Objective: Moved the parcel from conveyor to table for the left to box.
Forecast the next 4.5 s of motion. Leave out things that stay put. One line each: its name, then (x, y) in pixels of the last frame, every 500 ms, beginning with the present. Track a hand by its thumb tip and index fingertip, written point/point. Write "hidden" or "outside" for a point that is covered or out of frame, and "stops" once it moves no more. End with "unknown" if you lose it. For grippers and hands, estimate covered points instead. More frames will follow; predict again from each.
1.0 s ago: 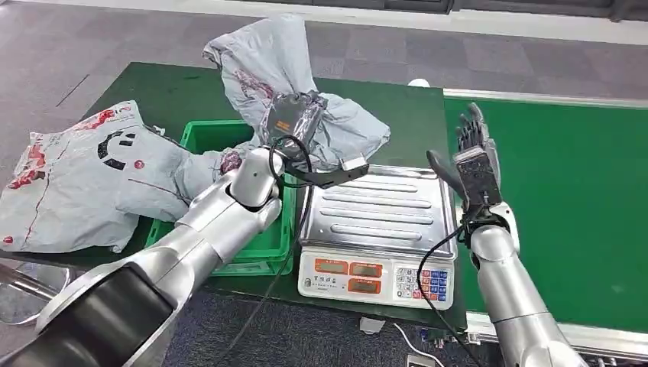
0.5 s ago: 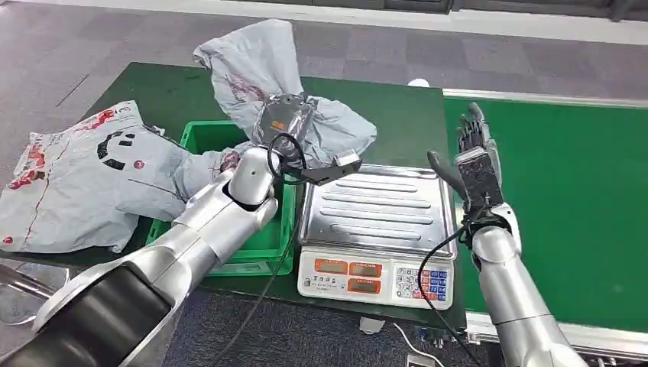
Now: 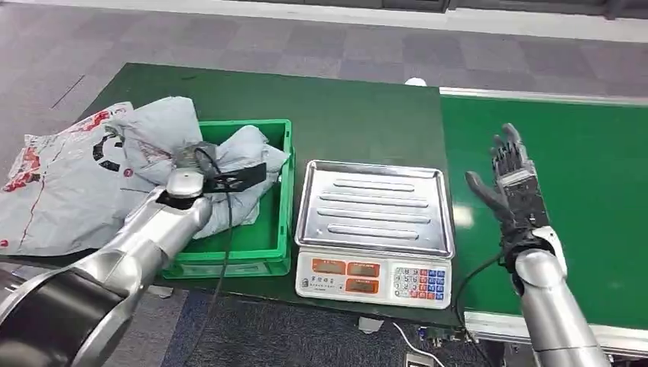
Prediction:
left robot hand: (213, 152)/(190, 141) (222, 143)/(200, 116) (231, 133)/(210, 92) (247, 127)/(224, 73) (285, 135)/(255, 79) (298, 133)/(270, 76) (307, 127)/(277, 72) (310, 134)/(275, 83) (318, 144)/(282, 95) (333, 150)/(298, 99)
right robot hand: (469, 174)/(507, 124) (471, 176)/(510, 124) (473, 177)/(512, 125) (466, 172)/(505, 121) (422, 138)/(458, 95) (411, 118)/(444, 79) (393, 115)/(426, 78) (377, 128)/(409, 90) (375, 134)/(401, 97) (381, 127)/(398, 95)

